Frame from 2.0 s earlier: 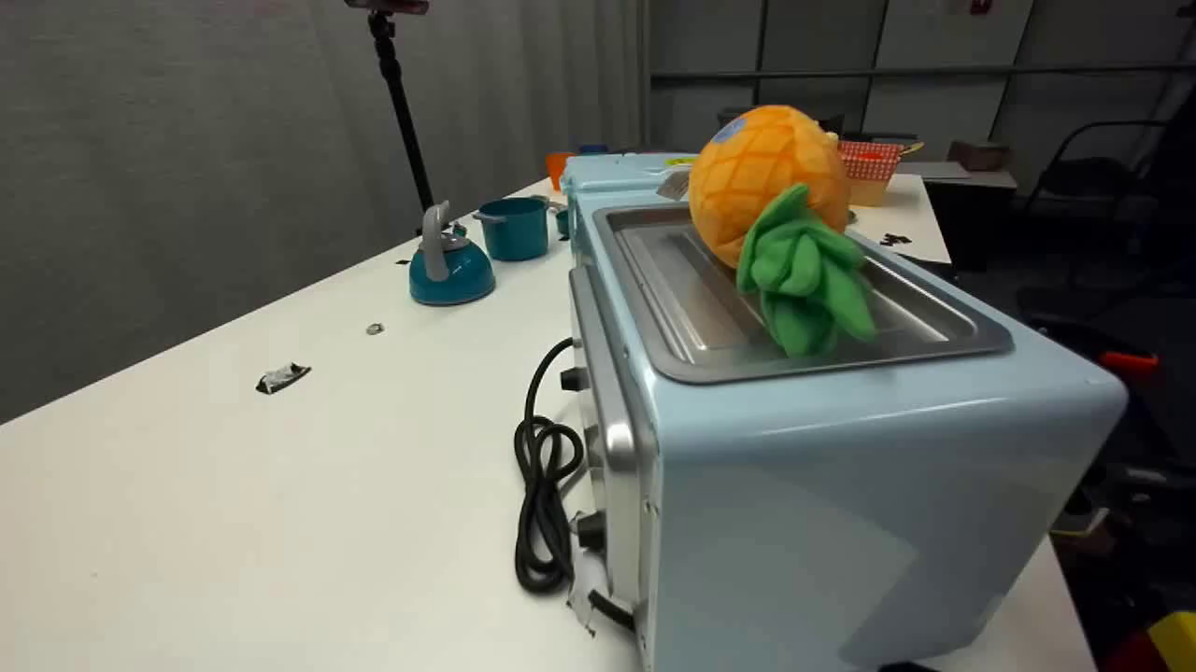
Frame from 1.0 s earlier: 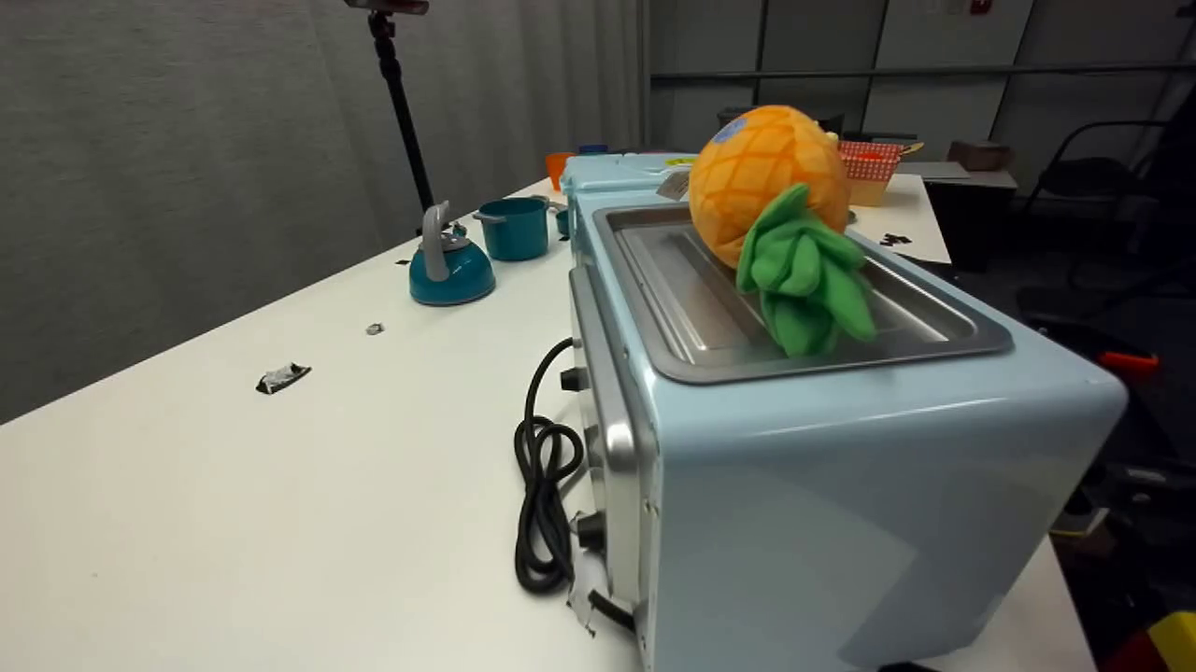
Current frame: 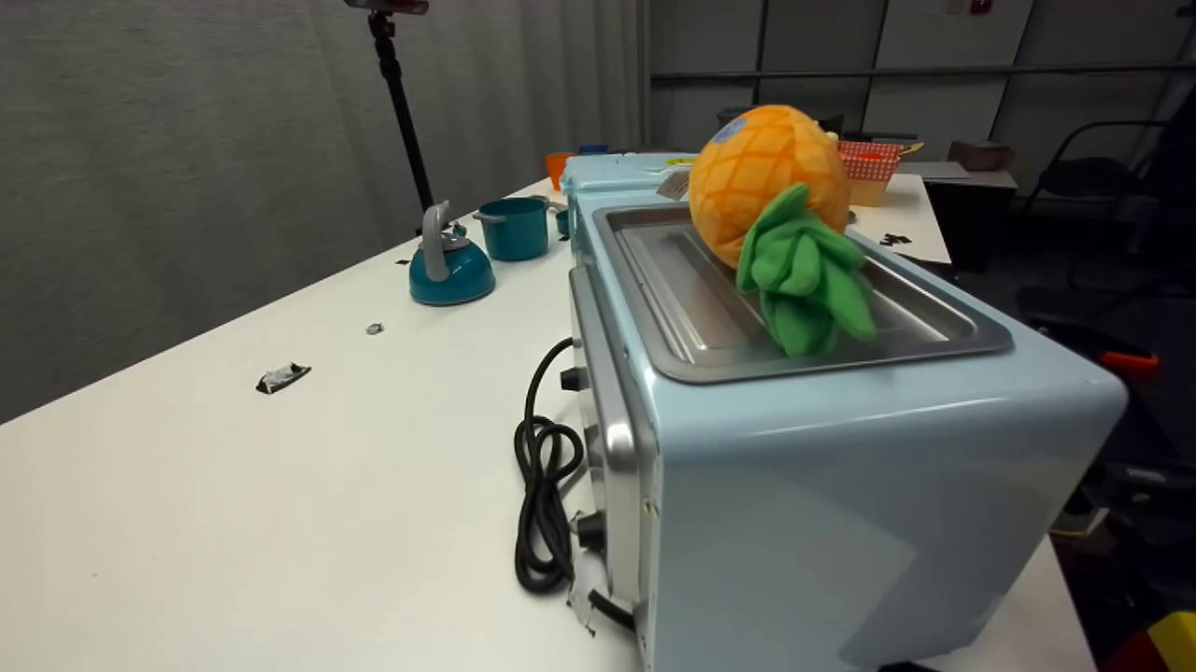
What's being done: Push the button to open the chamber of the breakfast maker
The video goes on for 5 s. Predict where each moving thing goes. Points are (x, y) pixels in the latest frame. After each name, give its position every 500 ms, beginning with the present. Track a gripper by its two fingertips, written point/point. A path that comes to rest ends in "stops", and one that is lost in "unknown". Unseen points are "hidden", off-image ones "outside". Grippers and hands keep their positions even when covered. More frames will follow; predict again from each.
gripper: outside outside outside outside outside outside (706, 48)/(682, 49) (673, 65)/(642, 69) (662, 78)/(629, 86) (665, 84)/(633, 93) (671, 123)/(641, 138)

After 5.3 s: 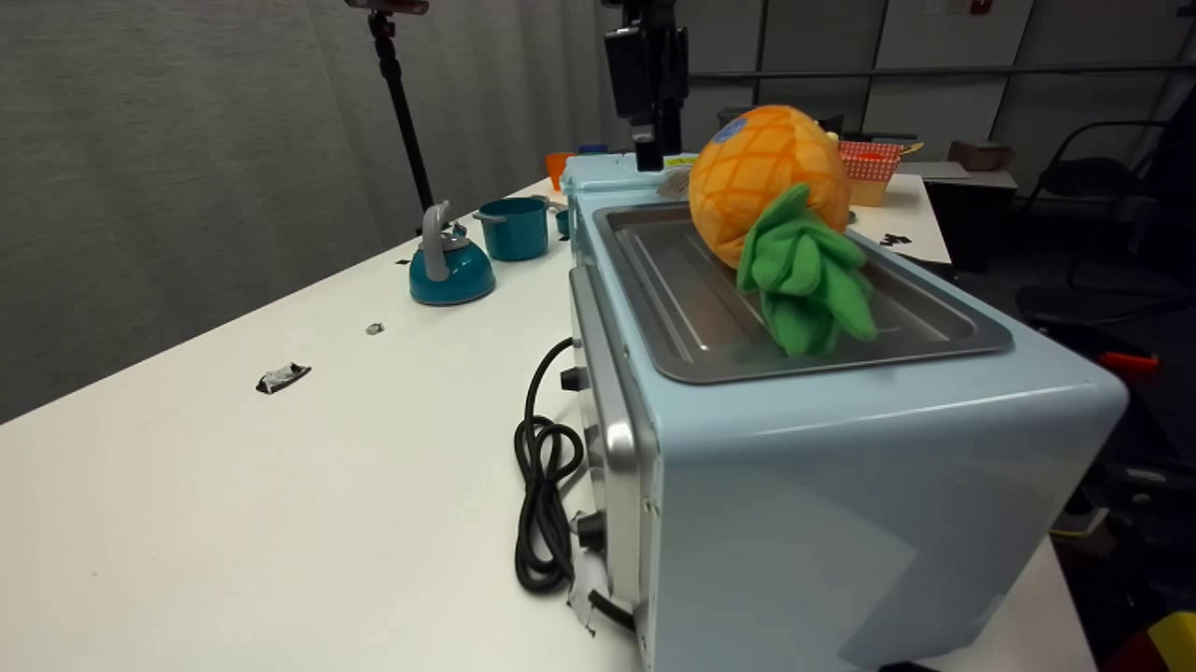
gripper: (671, 156)/(652, 171) (664, 160)/(662, 163) (660, 159)/(659, 159) (651, 169)/(651, 170) (649, 169)/(649, 170) (648, 168)/(648, 168) (655, 163)/(655, 163) (683, 131)/(683, 131) (706, 113)/(706, 113) (711, 80)/(710, 81) (733, 51)/(719, 60)

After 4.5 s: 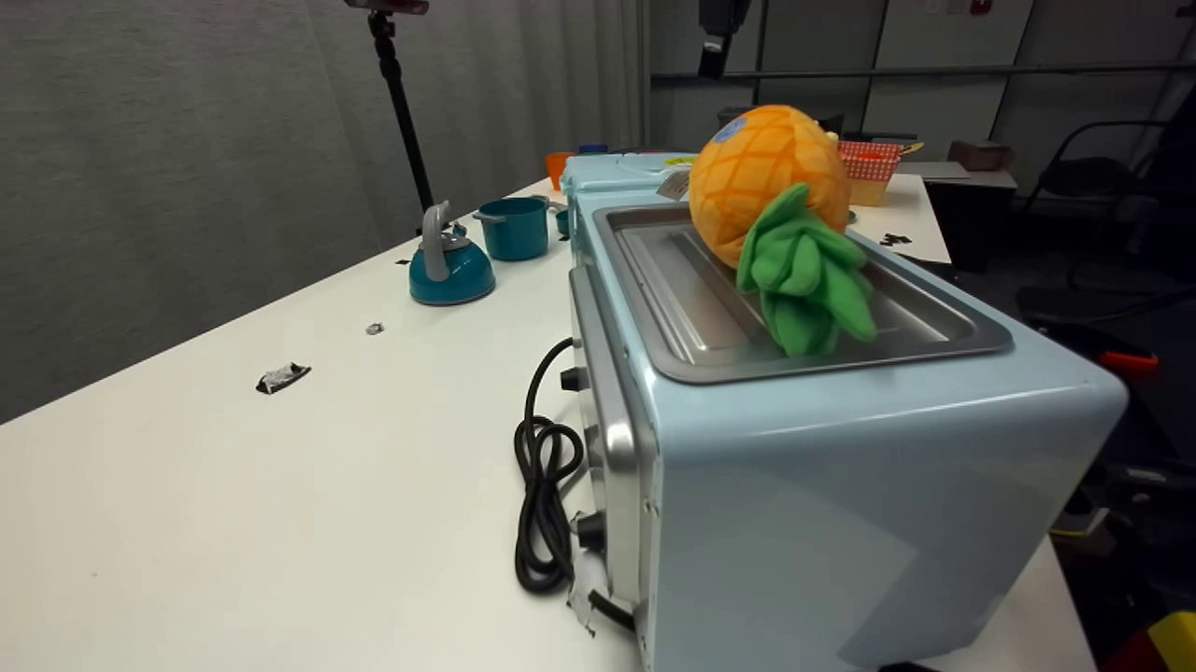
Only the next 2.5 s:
gripper: (712, 78)/(710, 80) (735, 49)/(720, 58) (755, 25)/(735, 35) stops

